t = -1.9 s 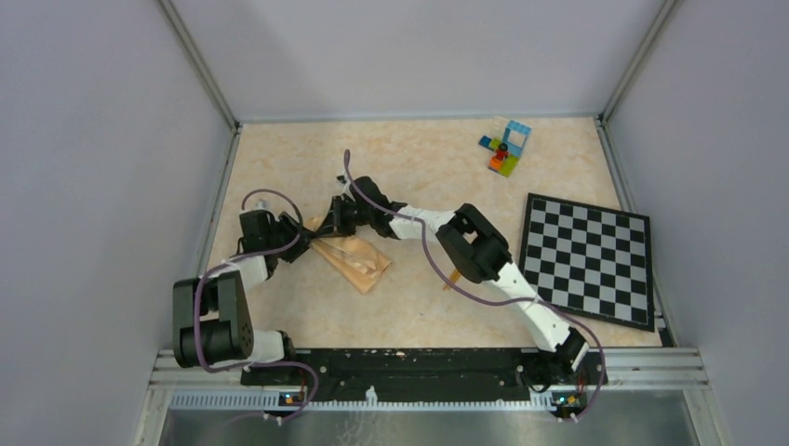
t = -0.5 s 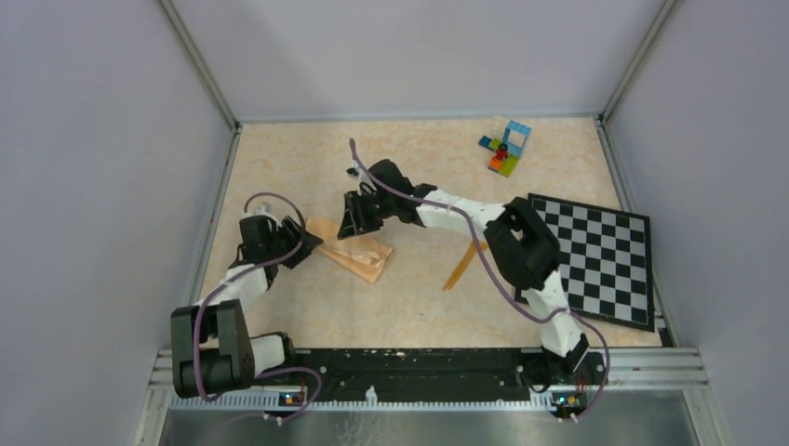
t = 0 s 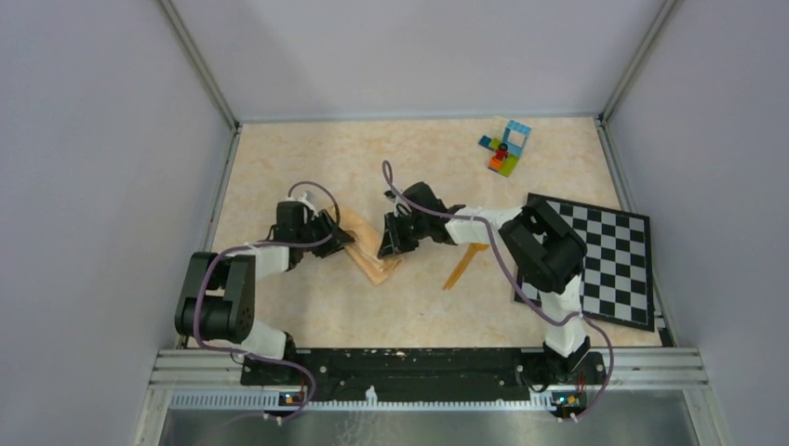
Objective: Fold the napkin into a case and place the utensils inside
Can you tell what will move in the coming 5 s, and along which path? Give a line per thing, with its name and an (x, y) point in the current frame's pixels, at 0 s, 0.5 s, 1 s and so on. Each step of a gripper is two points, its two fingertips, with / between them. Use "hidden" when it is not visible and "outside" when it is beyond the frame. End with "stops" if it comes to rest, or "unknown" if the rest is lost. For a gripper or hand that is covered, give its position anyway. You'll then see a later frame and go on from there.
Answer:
robot's left gripper: (345, 245)/(352, 239) (340, 262)/(351, 255) (355, 268)/(357, 266) (356, 268)/(356, 268) (356, 268)/(356, 268) (352, 270)/(352, 270) (351, 271)/(351, 271) (352, 270)/(352, 270) (343, 274)/(348, 267) (338, 231)/(338, 231) (340, 225)/(340, 225)
robot's right gripper: (378, 256)/(381, 256) (379, 257)/(390, 250) (364, 267)/(374, 256) (368, 272)/(377, 261) (369, 262)/(369, 262) (356, 270)/(356, 270) stops

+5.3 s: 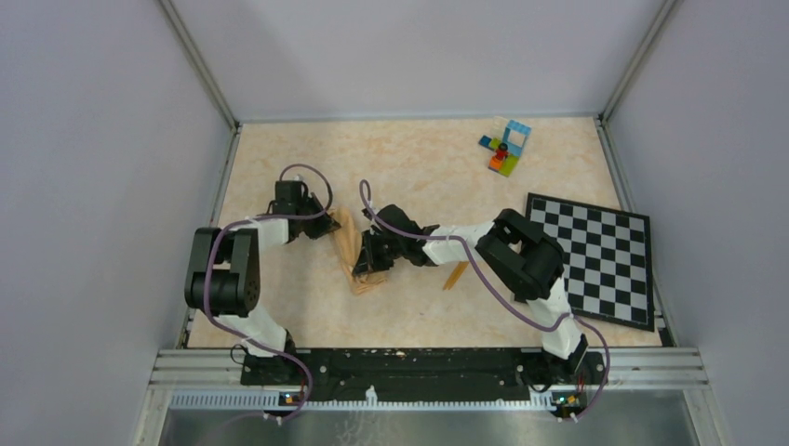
robot's left gripper: (338, 225)/(338, 225) (335, 217)/(335, 217) (334, 217)/(334, 217) (331, 218)/(331, 218) (326, 223)/(335, 218) (306, 217)/(313, 212) (315, 220)/(317, 219) (315, 219)/(321, 215) (322, 215)/(322, 215) (326, 216)/(331, 212) (273, 203)/(287, 186)
robot's right gripper: (355, 273)/(355, 273) (351, 262)/(359, 260) (337, 247)/(339, 246) (355, 280)/(357, 279) (356, 268)/(359, 267) (329, 228)/(329, 228) (328, 227)/(328, 227) (323, 223)/(323, 223) (324, 224)/(324, 224) (338, 231)/(347, 230) (330, 266)/(348, 245)

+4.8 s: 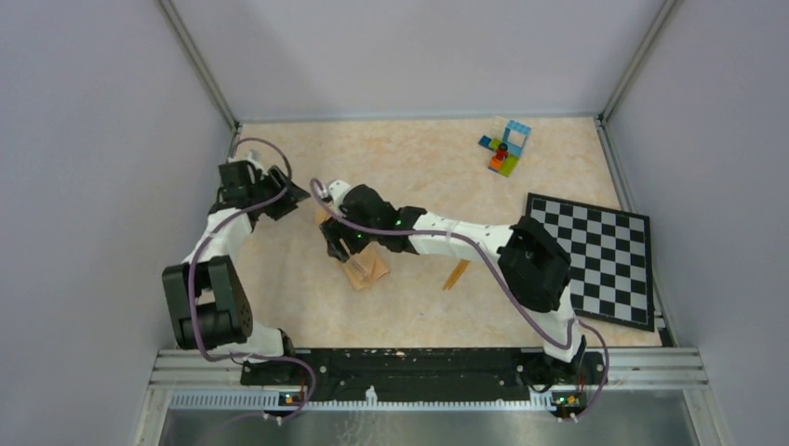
peach cloth napkin: (354, 250) (354, 249) (339, 259) (342, 261) (374, 250) (398, 243) (397, 243) (382, 248) (369, 263) (367, 253) (369, 249)
robot's left gripper: (297, 205)/(309, 194) (271, 209)/(283, 191) (263, 213)/(279, 197) (265, 215)/(279, 201) (282, 212)/(295, 200) (364, 218)/(375, 212) (385, 207)/(391, 202) (362, 221)/(372, 216) (335, 266)/(344, 254) (336, 265)/(348, 255) (341, 275)/(353, 266)
robot's right gripper: (330, 253)/(346, 236) (339, 264)/(353, 247) (345, 254)/(345, 254) (338, 250)/(339, 250) (375, 244)/(376, 244) (424, 230)/(432, 232) (414, 271)/(416, 270) (416, 263)/(420, 261) (404, 291)/(408, 289) (403, 242)/(408, 242) (401, 246)/(410, 247)

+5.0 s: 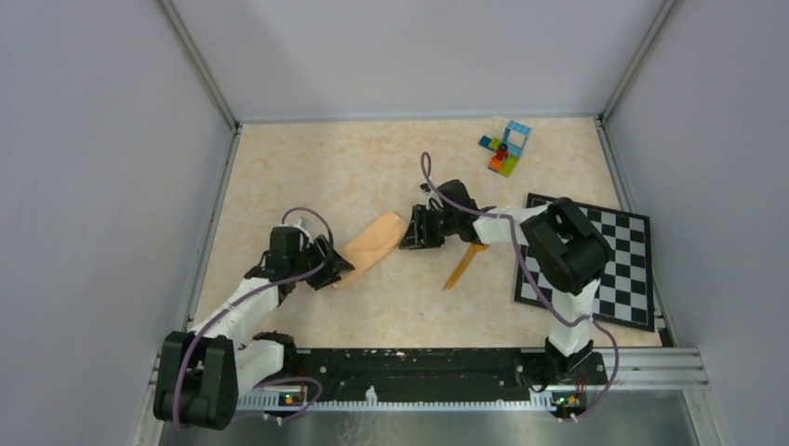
peach cloth napkin: (369, 249) (333, 233) (334, 233) (332, 249) (319, 272) (307, 287) (305, 285) (289, 284) (277, 283) stops
robot's left gripper: (341, 276)/(353, 267) (325, 252)/(342, 243) (336, 257)/(350, 250) (338, 280)/(351, 272) (338, 264)/(352, 254) (331, 265)/(344, 252) (321, 259)/(335, 245) (313, 255)/(328, 241) (307, 255)/(329, 237) (339, 242)/(358, 236) (375, 270)/(394, 269)
robot's right gripper: (400, 246)/(409, 246) (338, 202)/(346, 201) (357, 228)/(364, 229) (332, 237)/(335, 237) (303, 268)/(307, 266) (359, 251)/(367, 252) (353, 285)/(359, 288) (329, 270)/(331, 271) (324, 273)/(334, 274) (457, 240)/(473, 242) (469, 258)/(478, 260)

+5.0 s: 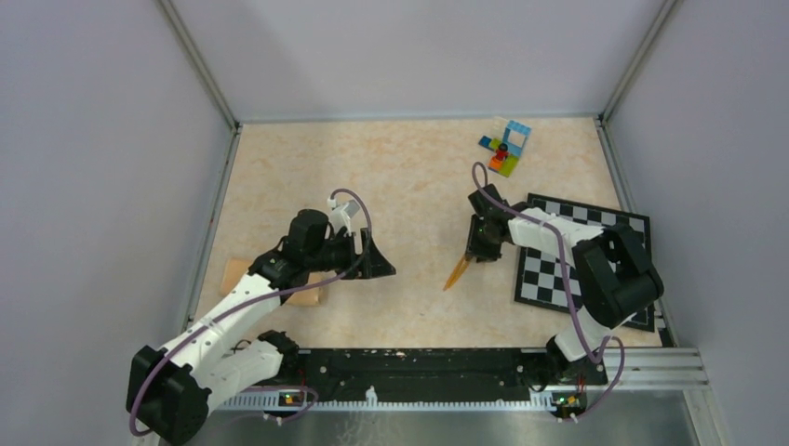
orange spoon: (467, 260) (471, 258) (415, 257) (400, 288) (399, 287) (400, 287) (394, 282) (372, 270) (252, 261) (239, 279) (239, 278)
robot's left gripper: (375, 270)/(394, 269) (374, 268)/(393, 266) (347, 266)/(367, 253) (358, 301)/(371, 275) (379, 304)/(388, 285) (394, 294)/(400, 283) (397, 288)/(399, 284) (374, 274)/(374, 274) (242, 257)/(242, 257) (228, 274)/(228, 274) (228, 273)/(228, 273)
robot's right gripper: (468, 258)/(477, 260) (470, 254)/(470, 254) (419, 254)/(419, 253) (395, 288)/(397, 285) (447, 240)/(460, 236) (449, 260)/(458, 256) (447, 259)/(454, 257) (435, 266)/(442, 263) (347, 281)/(357, 278) (327, 284)/(333, 284) (316, 288)/(323, 288)

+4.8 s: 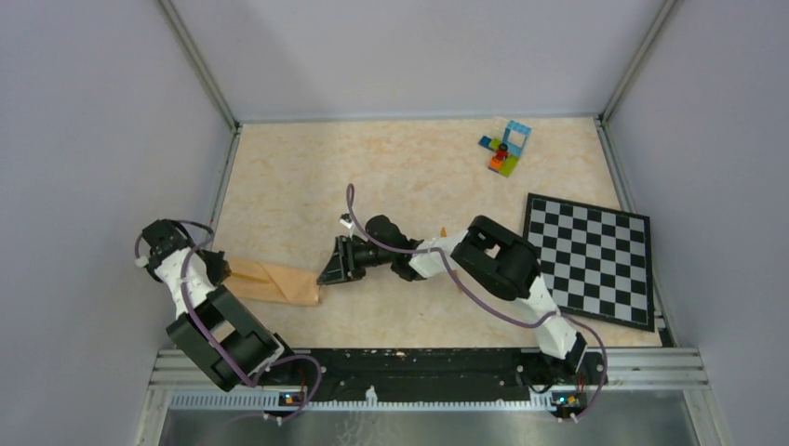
orange spoon: (239, 277) (238, 278) (243, 280) (245, 276) (248, 273) (255, 275) (261, 276) stops
robot's left gripper: (228, 273)/(228, 273) (226, 275)/(226, 275) (230, 276)/(230, 276) (234, 275)/(234, 275) (245, 273)/(245, 273) (261, 278)/(261, 278) (271, 275)/(271, 275) (272, 278)/(273, 274) (252, 267)/(258, 248) (321, 237)/(338, 228) (366, 262)/(381, 258)
robot's right gripper: (317, 282)/(324, 283) (321, 283)/(328, 280) (303, 301)/(304, 300) (307, 302)/(307, 302) (310, 304)/(310, 304) (309, 304)/(309, 304) (309, 304)/(309, 304) (310, 304)/(310, 304) (311, 297)/(312, 297) (412, 241)/(428, 236) (460, 263)/(474, 259)

